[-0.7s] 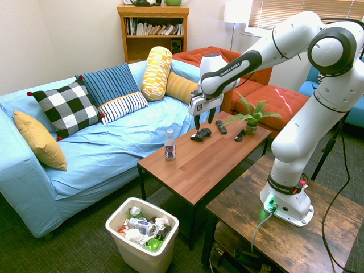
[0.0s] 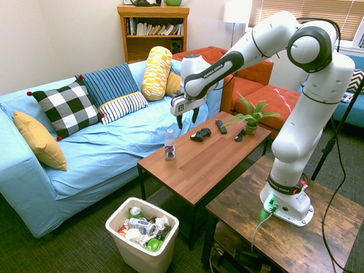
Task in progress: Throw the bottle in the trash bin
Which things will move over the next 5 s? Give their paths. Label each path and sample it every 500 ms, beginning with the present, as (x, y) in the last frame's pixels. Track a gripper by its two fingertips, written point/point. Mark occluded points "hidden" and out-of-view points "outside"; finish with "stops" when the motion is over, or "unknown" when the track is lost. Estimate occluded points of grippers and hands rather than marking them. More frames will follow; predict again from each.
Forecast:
clear plastic water bottle: (170, 146) (170, 146) (170, 146) (170, 146) (170, 145) (171, 145) (167, 146) (155, 156) (146, 183) (140, 195) (137, 201)
robot gripper: (181, 129)/(193, 123) (171, 130)/(185, 125) (165, 133)/(178, 127) (165, 137)/(178, 132) (166, 138)/(177, 133) (168, 137)/(175, 134) (164, 138)/(170, 135) (153, 149)/(159, 145) (144, 177)/(149, 173) (138, 188)/(146, 180) (135, 191)/(146, 180)

